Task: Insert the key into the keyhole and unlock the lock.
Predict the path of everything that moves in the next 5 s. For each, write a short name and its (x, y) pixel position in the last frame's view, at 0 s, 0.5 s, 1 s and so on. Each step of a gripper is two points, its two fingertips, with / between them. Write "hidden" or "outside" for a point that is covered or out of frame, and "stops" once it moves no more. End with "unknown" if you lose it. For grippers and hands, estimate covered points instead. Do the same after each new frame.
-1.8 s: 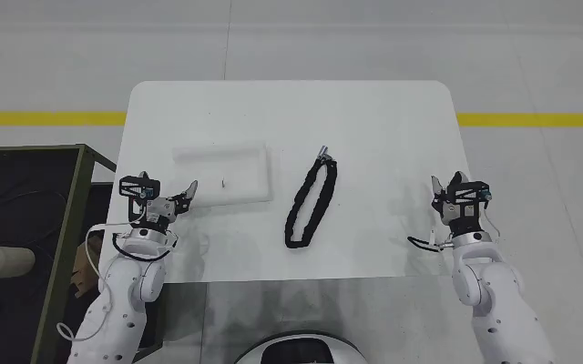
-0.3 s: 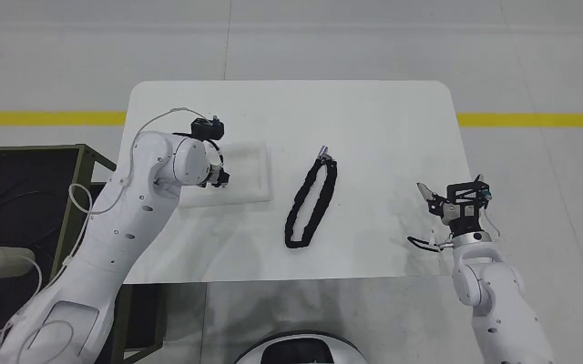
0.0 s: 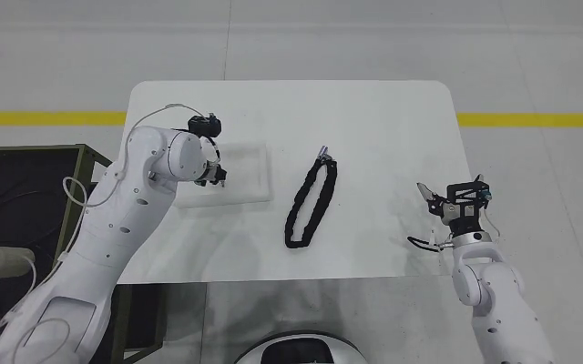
small silver key: (223, 184) (223, 184) (220, 180) (217, 150) (219, 145) stops
robot's left gripper: (205, 175)/(227, 179) (212, 176)/(228, 177) (219, 172)/(220, 172) (215, 142)/(216, 142) stops
robot's right gripper: (417, 185)/(477, 177) (417, 185)/(477, 177) (417, 185)/(477, 177) (417, 185)/(477, 177) (417, 185)/(477, 177) (360, 172)/(410, 155) (302, 163)/(346, 159) (303, 163)/(346, 159) (302, 163)/(346, 159) (288, 175)/(332, 178) (287, 172)/(333, 176)

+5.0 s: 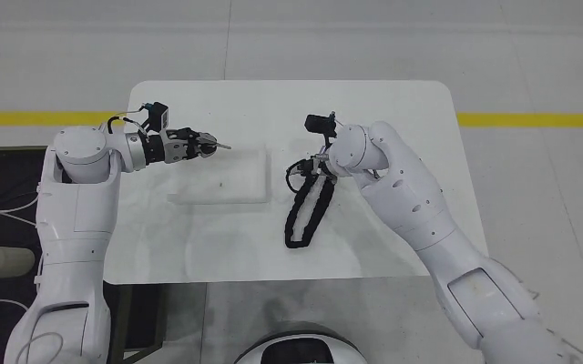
small silver key: (220, 146) (220, 146) (220, 146) (220, 146) (220, 146) (220, 146) (220, 146) (220, 146) (220, 146) (220, 146) (251, 128)
black chain lock with silver cylinder: (312, 198) (312, 198) (312, 198) (313, 198) (313, 201) (309, 220) (308, 226) (308, 226) (309, 221) (314, 188) (323, 177)
robot's left gripper: (216, 141)/(216, 140) (216, 141)/(216, 140) (216, 141)/(216, 140) (216, 141)/(216, 140) (216, 141)/(216, 140) (216, 141)/(216, 140) (216, 141)/(216, 140) (216, 141)/(216, 140) (216, 141)/(216, 140) (216, 141)/(216, 140) (248, 127)/(248, 126)
robot's right gripper: (287, 172)/(333, 176) (296, 172)/(320, 174) (298, 173)/(322, 173) (312, 167)/(314, 167) (316, 167)/(317, 167) (303, 201)/(304, 201) (294, 195)/(318, 192) (293, 194)/(313, 190) (307, 185)/(307, 185) (318, 153)/(318, 153) (336, 147)/(336, 148)

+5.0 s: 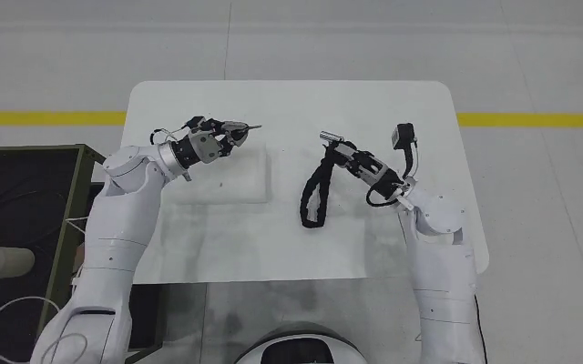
small silver key: (251, 128) (277, 135) (275, 144) (280, 155) (284, 164) (289, 164) (293, 164) (297, 164) stops
black chain lock with silver cylinder: (323, 177) (330, 169) (326, 197) (333, 189) (337, 185) (333, 189) (329, 194) (327, 197) (330, 197) stops
robot's left gripper: (248, 127)/(248, 126) (275, 134)/(275, 133) (273, 139)/(273, 138) (273, 137)/(273, 137) (281, 156)/(281, 155) (280, 152)/(280, 152) (287, 149)/(287, 149) (293, 157)/(293, 157) (294, 160)/(294, 160) stops
robot's right gripper: (336, 147)/(336, 148) (345, 145)/(345, 146) (334, 180)/(333, 181) (331, 190)/(331, 190) (349, 165)/(348, 165) (348, 162)/(348, 162) (335, 180)/(335, 180) (333, 183)/(332, 183) (331, 184)/(331, 184) (341, 181)/(341, 181) (342, 186)/(342, 186)

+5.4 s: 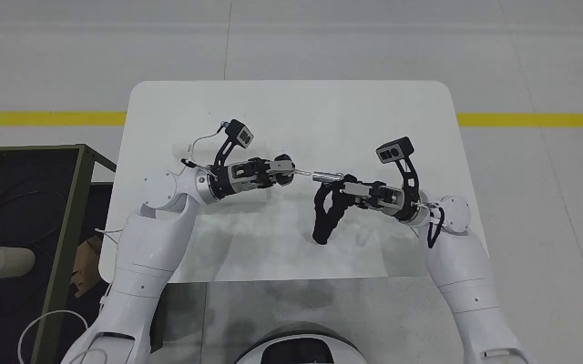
robot's left gripper: (295, 166)/(295, 165) (298, 167)/(298, 167) (300, 169)/(300, 168) (301, 171)/(301, 171) (302, 171)/(302, 171) (298, 171)/(290, 162) (281, 168)/(271, 159) (287, 167)/(287, 167) (291, 171)/(291, 171) (295, 174)/(295, 174) (299, 178)/(299, 178)

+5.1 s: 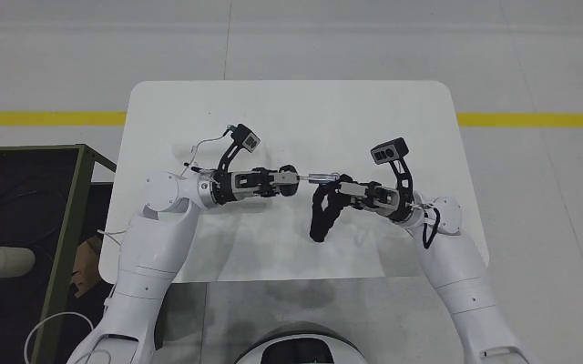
small silver key: (302, 178) (301, 178) (300, 177) (299, 176) (299, 176) (297, 165) (295, 156) (297, 155) (299, 154) (300, 157) (297, 172)
black chain lock with silver cylinder: (327, 204) (328, 203) (328, 203) (334, 201) (348, 195) (358, 187) (366, 181) (367, 185) (367, 189) (365, 192) (353, 213)
robot's left gripper: (300, 178)/(300, 178) (292, 177)/(280, 165) (293, 173)/(293, 173) (296, 175)/(296, 175) (293, 174)/(293, 174) (286, 159)/(286, 160) (279, 147)/(279, 148) (286, 141)/(286, 142) (294, 124)/(295, 125) (294, 159)/(294, 160) (290, 176)/(290, 176)
robot's right gripper: (337, 188)/(336, 188) (342, 184)/(341, 185) (339, 185)/(339, 185) (343, 185)/(343, 185) (361, 176)/(360, 176) (384, 163)/(383, 163) (382, 165)/(381, 165) (381, 167)/(380, 168) (383, 171)/(382, 171) (388, 171)/(387, 171) (376, 187)/(375, 187)

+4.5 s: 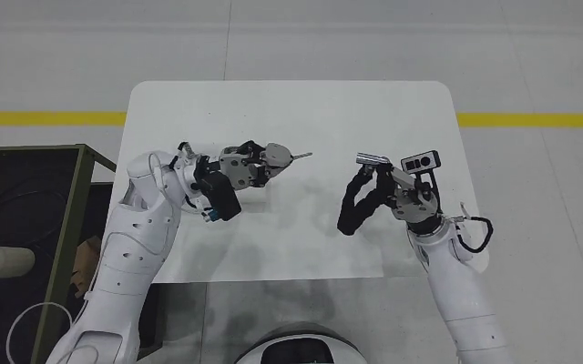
small silver key: (300, 157) (297, 172) (305, 192) (307, 197) (307, 200) (307, 203) (307, 205) (306, 199) (306, 194) stops
black chain lock with silver cylinder: (365, 192) (353, 213) (342, 223) (341, 225) (339, 226) (335, 229) (331, 231) (333, 227) (336, 223) (334, 221) (328, 222)
robot's left gripper: (294, 159)/(294, 160) (290, 176)/(290, 176) (300, 201)/(300, 201) (300, 200)/(300, 200) (300, 204)/(300, 204) (301, 205)/(302, 206) (302, 205)/(302, 206) (277, 174)/(294, 205) (282, 177)/(294, 200) (293, 188)/(293, 189) (296, 193)/(296, 193)
robot's right gripper: (388, 171)/(387, 171) (376, 187)/(375, 187) (361, 198)/(360, 199) (354, 203)/(353, 203) (351, 205)/(350, 205) (344, 210)/(344, 211) (342, 213)/(341, 213) (353, 202)/(352, 202) (352, 200)/(351, 201) (346, 203)/(345, 204) (338, 208)/(337, 208)

